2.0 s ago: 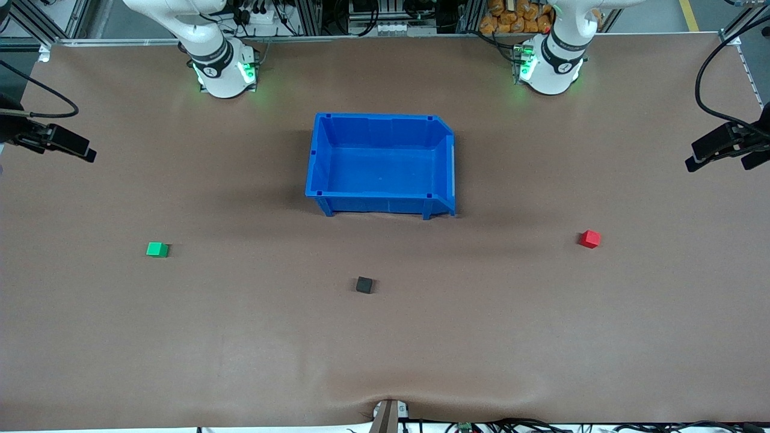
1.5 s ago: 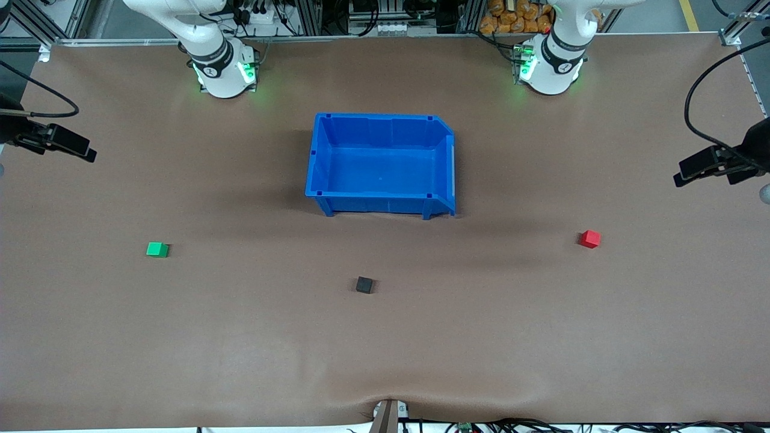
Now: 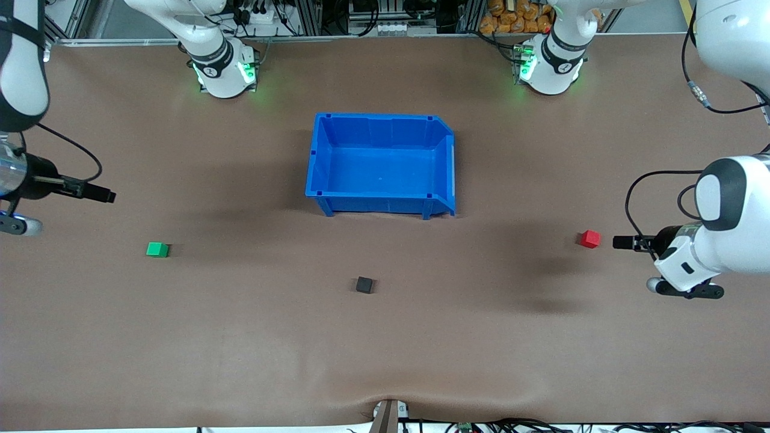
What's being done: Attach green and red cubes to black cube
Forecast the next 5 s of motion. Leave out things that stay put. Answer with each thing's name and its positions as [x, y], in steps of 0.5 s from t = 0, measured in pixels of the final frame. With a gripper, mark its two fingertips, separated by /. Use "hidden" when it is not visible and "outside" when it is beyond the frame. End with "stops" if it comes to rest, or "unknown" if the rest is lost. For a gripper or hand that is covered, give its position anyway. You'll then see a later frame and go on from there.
green cube: [158, 249] [158, 249] [158, 249] [158, 249] [158, 249] [158, 249] [158, 249] [155, 253] [138, 263] [125, 271] hidden
red cube: [590, 239] [590, 239] [590, 239] [590, 239] [590, 239] [590, 239] [590, 239] [584, 242] [566, 249] [546, 258] [519, 269]
robot's left gripper: [617, 244]/[656, 246] [609, 254]/[644, 257] [583, 254]/[616, 258] [579, 252]/[610, 258] [579, 247]/[604, 253] [579, 246]/[600, 251] [582, 246]/[595, 249] [581, 246]/[594, 249] [571, 256]/[583, 257] [543, 268]/[555, 264] [525, 278]/[534, 269]
robot's right gripper: [73, 188]/[112, 197] [102, 208]/[136, 217] [125, 230]/[156, 237] [137, 238]/[166, 244] [142, 241]/[171, 244] [142, 242]/[171, 243] [153, 248]/[169, 249] [153, 250]/[165, 248] [136, 260]/[147, 252] [110, 281]/[120, 269] [120, 293]/[127, 279]

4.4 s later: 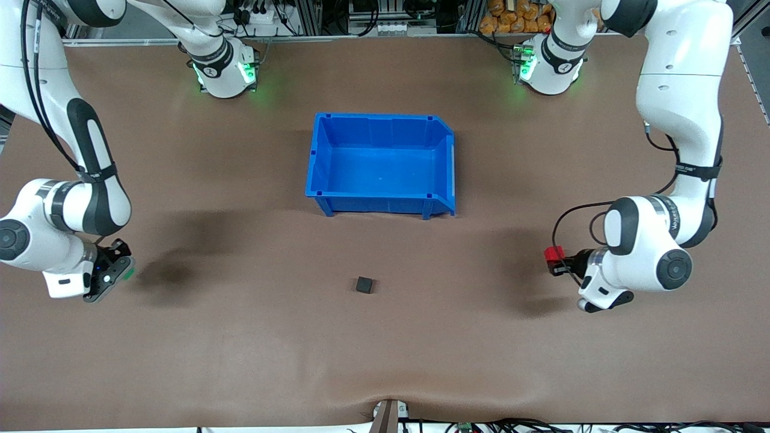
green cube: [125, 271] hidden hidden hidden [233, 285] hidden hidden hidden hidden hidden hidden
red cube: [553, 255] [527, 266] [500, 277] [476, 287] [453, 295] [429, 296] [414, 291] [405, 290] [397, 289] [389, 287] [387, 287]
robot's left gripper: [551, 266]/[563, 262] [532, 276]/[542, 268] [504, 287]/[512, 276] [482, 298]/[487, 285] [459, 304]/[461, 291] [435, 305]/[436, 291] [420, 299]/[421, 286] [408, 297]/[408, 284] [399, 295]/[399, 282] stops
robot's right gripper: [116, 275]/[126, 264] [116, 290]/[124, 276] [147, 300]/[151, 286] [202, 298]/[203, 283] [230, 293]/[231, 279] [268, 296]/[269, 282] [286, 298]/[287, 284] [300, 295]/[301, 282] [298, 297]/[299, 283] [300, 295]/[302, 282] [311, 284]/[314, 270]

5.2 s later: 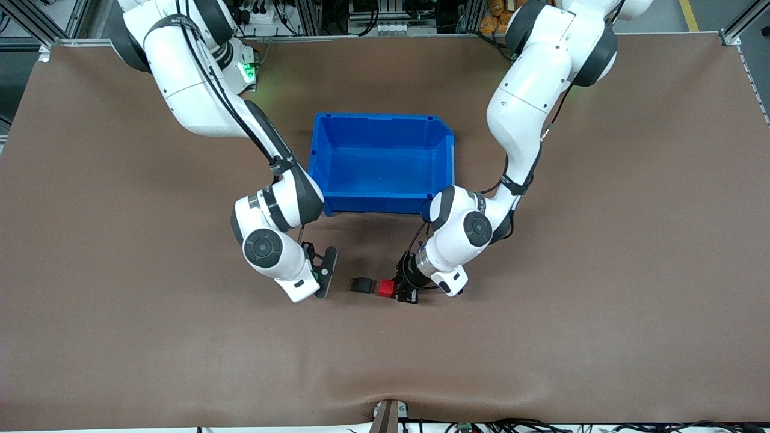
robot's left gripper: [394, 295]/[393, 282] [389, 298]/[388, 285] [387, 298]/[386, 285] [389, 300]/[387, 287] [394, 308]/[390, 281] [434, 329]/[433, 295] [480, 341]/[485, 306] [524, 339]/[542, 307] [561, 337]/[592, 309] [615, 295]/[664, 279] [657, 233]/[714, 221]
robot's right gripper: [307, 280]/[311, 267] [311, 277]/[315, 264] [310, 277]/[314, 264] [314, 281]/[319, 268] [326, 285]/[330, 272] [333, 292]/[337, 279] [340, 301]/[344, 288] [342, 301]/[347, 289] [347, 300]/[351, 287] [350, 301]/[355, 285] [345, 308]/[355, 278]

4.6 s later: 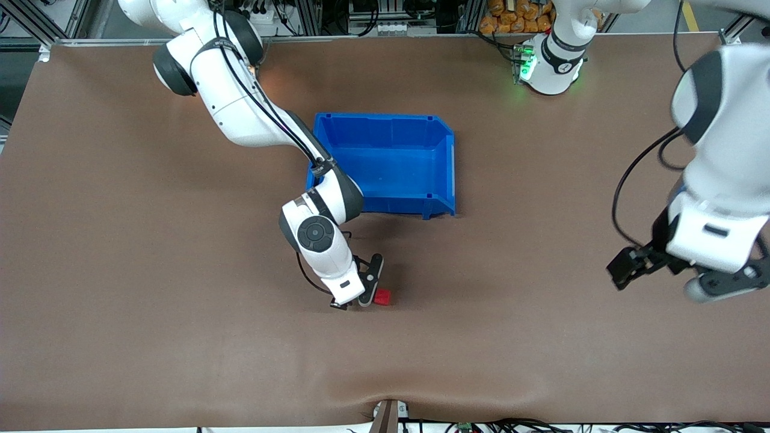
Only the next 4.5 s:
robot's left gripper: [623, 286]/[674, 271] [661, 223]/[719, 211] [640, 211]/[693, 203] [649, 196]/[697, 187] [678, 174]/[729, 171] [691, 168]/[742, 166] [695, 163]/[747, 161] stops
robot's right gripper: [349, 303]/[355, 283] [343, 309]/[354, 278] [304, 315]/[321, 283] [222, 311]/[249, 280] [119, 287]/[158, 259] [74, 224]/[120, 209] [64, 172]/[110, 170] [50, 166]/[95, 168] stops

